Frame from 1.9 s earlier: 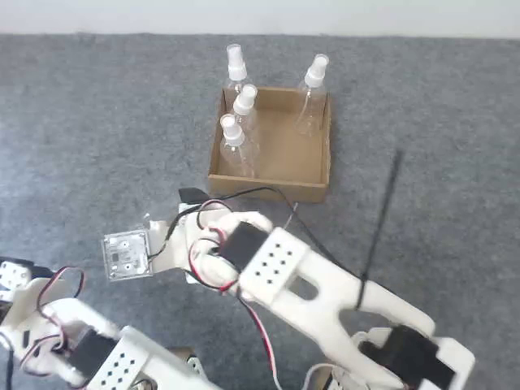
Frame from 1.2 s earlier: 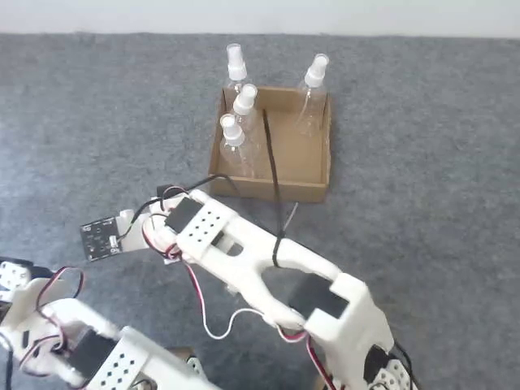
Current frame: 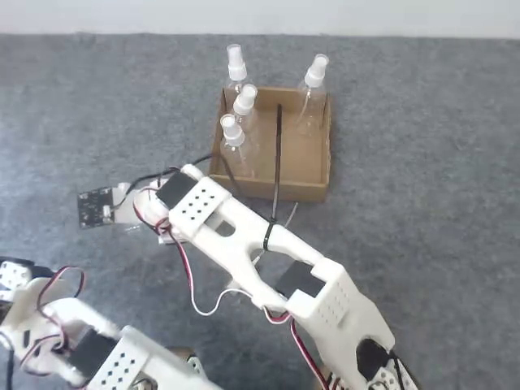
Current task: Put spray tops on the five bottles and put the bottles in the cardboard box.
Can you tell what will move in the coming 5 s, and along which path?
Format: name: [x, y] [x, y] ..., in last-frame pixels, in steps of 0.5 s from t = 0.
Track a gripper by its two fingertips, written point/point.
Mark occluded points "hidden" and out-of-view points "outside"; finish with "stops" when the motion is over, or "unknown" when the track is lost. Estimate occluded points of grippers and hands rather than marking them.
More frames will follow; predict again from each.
clear plastic bottle: [164, 227] [156, 204] [180, 196] [227, 191] [292, 208] [338, 223] [354, 232] [358, 237] [364, 241] [369, 246] [370, 246]
right gripper: [166, 240]/[163, 212] [157, 220]/[156, 189] [179, 213]/[180, 181] [225, 209]/[229, 175] [287, 226]/[299, 194] [330, 241]/[347, 211] [342, 248]/[362, 219] [342, 249]/[365, 220] [337, 247]/[366, 215] [335, 249]/[365, 215] [337, 248]/[360, 220]

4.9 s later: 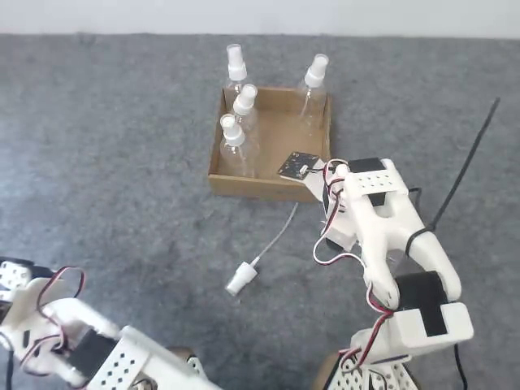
clear plastic bottle: [370, 246] [367, 245] [326, 229] [322, 214] [355, 207] [370, 204] [384, 201] [391, 199] stops
white spray top with tube: [255, 261] [255, 261] [255, 261] [255, 261] [255, 261] [255, 261] [255, 261] [256, 261] [258, 260] [260, 261] [231, 264]
left gripper: outside outside [0, 251]/[13, 227] [47, 236]/[71, 222] [114, 214]/[139, 210] [167, 227]/[190, 231] [210, 246]/[233, 258] [229, 263]/[252, 281] [231, 266]/[251, 281] [233, 269]/[247, 283] [205, 267]/[210, 282]
right gripper: [337, 248]/[360, 220] [338, 249]/[359, 221] [312, 239]/[333, 213] [305, 223]/[333, 204] [337, 213]/[369, 200] [350, 205]/[384, 197] [361, 197]/[398, 193] [366, 193]/[405, 190] stops

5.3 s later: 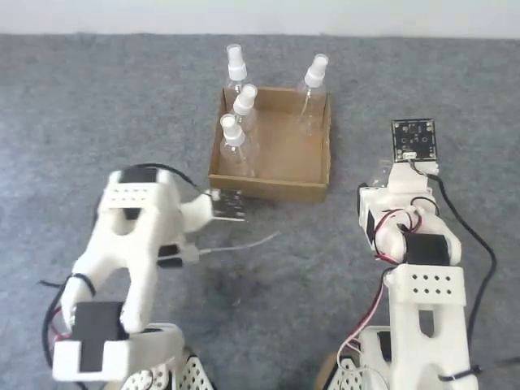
clear plastic bottle: [390, 200] [390, 200] [390, 200] [390, 200] [390, 200] [390, 200] [390, 200] [390, 200] [390, 200] [357, 203] [335, 210]
white spray top with tube: [208, 250] [196, 245] [185, 240] [178, 236] [178, 236] [178, 236] [179, 242] [178, 248] [174, 245] [146, 207] [117, 174]
left gripper: [175, 249]/[178, 264] [159, 241]/[165, 255] [144, 232]/[152, 245] [136, 235]/[146, 242] [138, 256]/[151, 248] [141, 253]/[174, 223] [140, 253]/[165, 219] [142, 247]/[161, 222] [141, 236]/[149, 224] [113, 197]/[123, 184] [79, 158]/[89, 145]
right gripper: [365, 188]/[404, 187] [365, 187]/[404, 187] [365, 187]/[404, 186] [365, 187]/[404, 186] [365, 187]/[404, 186] [364, 184]/[404, 183] [364, 184]/[404, 183] [364, 184]/[404, 183] [364, 184]/[404, 183] [333, 194]/[368, 186] [309, 203]/[343, 191]

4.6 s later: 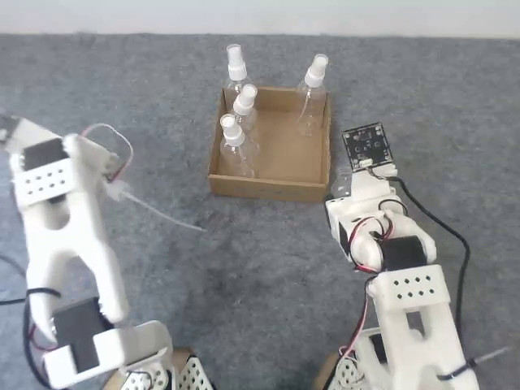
clear plastic bottle: [354, 205] [330, 211] [301, 221] [275, 230] [272, 229] [264, 236] [262, 237] [261, 238] [261, 239] [267, 234] [271, 231]
white spray top with tube: [136, 201] [112, 167] [102, 141] [121, 135] [157, 144] [168, 144] [170, 151] [174, 157] [178, 163] [173, 167] [187, 182]
left gripper: [103, 190]/[112, 178] [73, 150]/[83, 137] [53, 114]/[63, 100] [59, 96]/[70, 82] [109, 101]/[122, 88] [124, 98]/[138, 86] [123, 108]/[138, 97] [124, 122]/[141, 112] [125, 136]/[145, 128] [117, 144]/[136, 136] [134, 154]/[154, 146]
right gripper: [330, 196]/[365, 187] [304, 205]/[337, 191] [274, 219]/[306, 199] [248, 232]/[281, 204] [245, 232]/[279, 202] [237, 240]/[271, 208] [235, 242]/[269, 210] [235, 244]/[268, 211] [235, 245]/[268, 213] [240, 238]/[272, 207] [242, 233]/[275, 203]

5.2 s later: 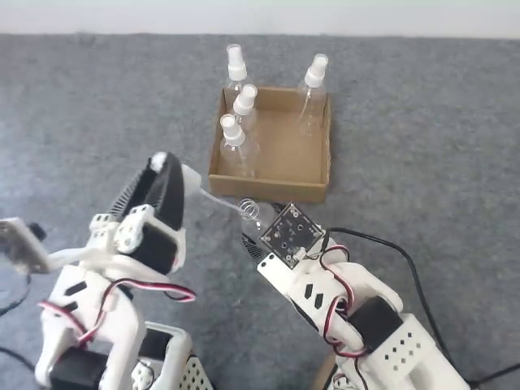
clear plastic bottle: [271, 231] [272, 231] [272, 233] [269, 233] [267, 233] [267, 233] [262, 229] [252, 224] [255, 219] [258, 213] [273, 195]
white spray top with tube: [199, 191] [232, 202] [246, 211] [246, 209] [245, 207] [243, 206] [239, 203] [229, 202] [240, 204] [255, 206] [278, 193]
left gripper: [150, 159]/[171, 153] [194, 175]/[214, 172] [215, 189]/[236, 187] [228, 199]/[255, 196] [221, 197]/[251, 196] [165, 174]/[195, 166] [144, 175]/[170, 161] [179, 178]/[204, 168] [184, 179]/[210, 171] [182, 179]/[208, 172] [146, 180]/[171, 168]
right gripper: [242, 233]/[275, 203] [244, 235]/[276, 204] [244, 237]/[276, 207] [244, 237]/[274, 206] [243, 236]/[273, 205] [242, 236]/[273, 204] [237, 232]/[270, 200] [224, 228]/[258, 194] [228, 225]/[261, 191] [235, 221]/[269, 188] [251, 202]/[287, 172]

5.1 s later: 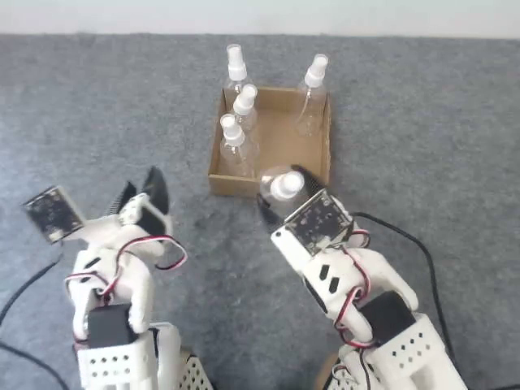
clear plastic bottle: [279, 188] [289, 158] [291, 148] [300, 148] [306, 154] [309, 156] stops
white spray top with tube: [285, 186] [298, 158] [297, 136] [305, 127] [309, 131] [312, 132] stops
left gripper: [128, 180]/[154, 167] [113, 194]/[135, 178] [99, 189]/[118, 170] [100, 189]/[119, 170] [101, 189]/[119, 170] [101, 189]/[119, 170] [101, 189]/[119, 170] [101, 189]/[119, 170] [102, 191]/[122, 172] [112, 188]/[118, 186] [130, 185]/[136, 184]
right gripper: [258, 193]/[294, 165] [268, 163]/[307, 137] [271, 147]/[310, 128] [278, 141]/[317, 128] [283, 147]/[322, 134] [286, 152]/[326, 138] [288, 156]/[329, 141] [290, 160]/[333, 144] [298, 170]/[333, 158] [309, 191]/[324, 188] [327, 207]/[338, 206]

